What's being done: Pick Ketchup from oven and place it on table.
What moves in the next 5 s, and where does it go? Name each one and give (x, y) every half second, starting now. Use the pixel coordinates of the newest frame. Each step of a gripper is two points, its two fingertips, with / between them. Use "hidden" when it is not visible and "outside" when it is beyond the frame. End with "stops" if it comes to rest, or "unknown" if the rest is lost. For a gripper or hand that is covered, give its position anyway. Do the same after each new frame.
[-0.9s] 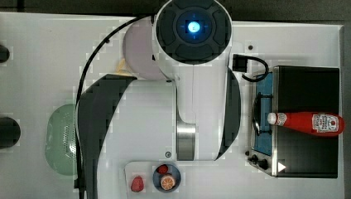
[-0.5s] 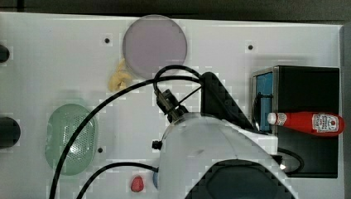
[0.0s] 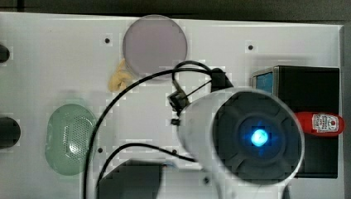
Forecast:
red ketchup bottle: (308, 123) (308, 123) (306, 123) (305, 123) (304, 124) (306, 122) (307, 115) hidden hidden hidden hidden
gripper: (213, 142)/(192, 107) (295, 140)/(291, 105) (325, 136)/(328, 104) (339, 139)/(342, 108) (311, 141)/(314, 113) (315, 132)/(316, 113) (310, 125)/(307, 100) (233, 81)/(221, 57) (186, 108)/(173, 94) (200, 115)/(190, 101) (196, 114)/(182, 96)

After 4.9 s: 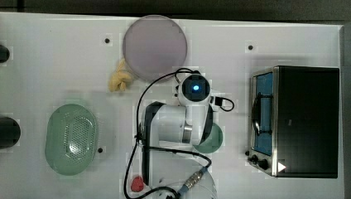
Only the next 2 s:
gripper: (197, 114)/(183, 96) (198, 89)/(181, 66) (212, 68)/(185, 33) (208, 112)/(185, 80) (209, 101)/(186, 67)

